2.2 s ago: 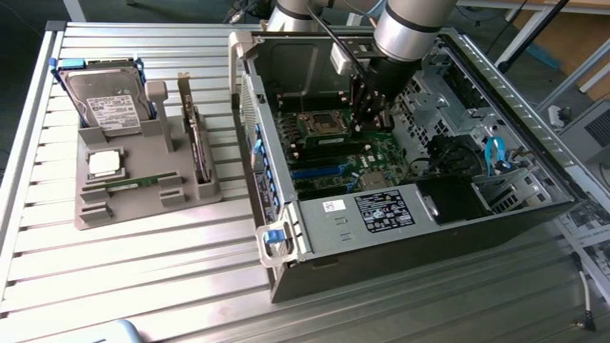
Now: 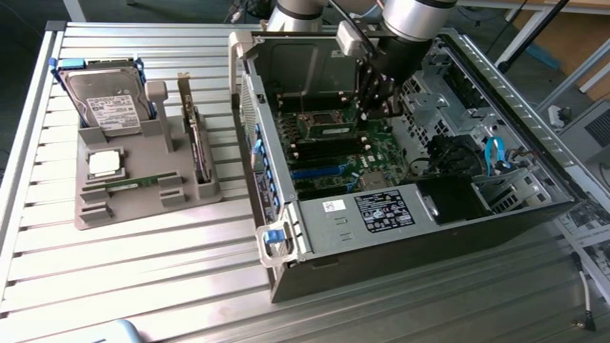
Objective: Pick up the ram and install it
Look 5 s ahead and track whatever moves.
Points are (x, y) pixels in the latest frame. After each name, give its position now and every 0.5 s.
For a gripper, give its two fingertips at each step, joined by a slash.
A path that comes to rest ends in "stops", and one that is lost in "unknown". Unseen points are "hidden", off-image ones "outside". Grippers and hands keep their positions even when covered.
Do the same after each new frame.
green RAM stick: (346, 127) (348, 123) (350, 119) (352, 116) (354, 112) (356, 109) (357, 106) stops
black robot gripper: (361, 127)/(360, 123) (364, 123)/(363, 119) (366, 119)/(365, 115) (369, 115)/(368, 111) (371, 111)/(370, 107) (373, 108)/(372, 104) (375, 105)/(374, 101) stops

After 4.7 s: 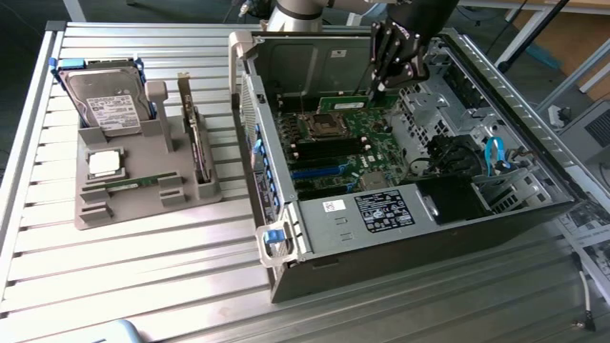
green RAM stick: (359, 102) (359, 103) (359, 104) (357, 106) (357, 108) (355, 112) (354, 115) (352, 119) (351, 122) (350, 126) (348, 130)
black robot gripper: (377, 100)/(376, 96) (377, 101)/(376, 97) (376, 102)/(375, 98) (376, 105)/(375, 101) (374, 108)/(373, 104) (372, 111)/(371, 107) (370, 114)/(369, 111) (369, 118)/(368, 114) (367, 121)/(366, 118) (365, 125)/(364, 121) (363, 129)/(362, 125)

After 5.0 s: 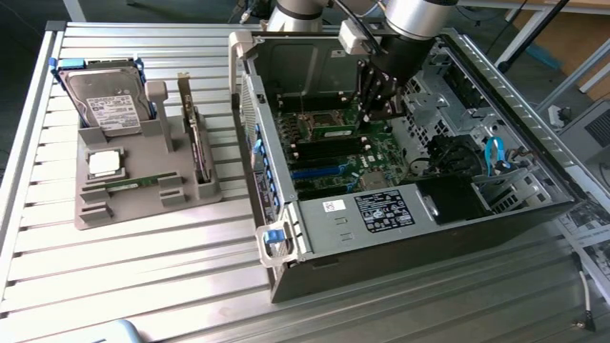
black robot gripper: (363, 129)/(362, 125) (362, 130)/(362, 126) (362, 131)/(361, 127) (362, 131)/(361, 127) (361, 130)/(360, 126) (361, 129)/(360, 125) (360, 130)/(359, 127) (358, 133)/(357, 130) (357, 136)/(356, 132) stops

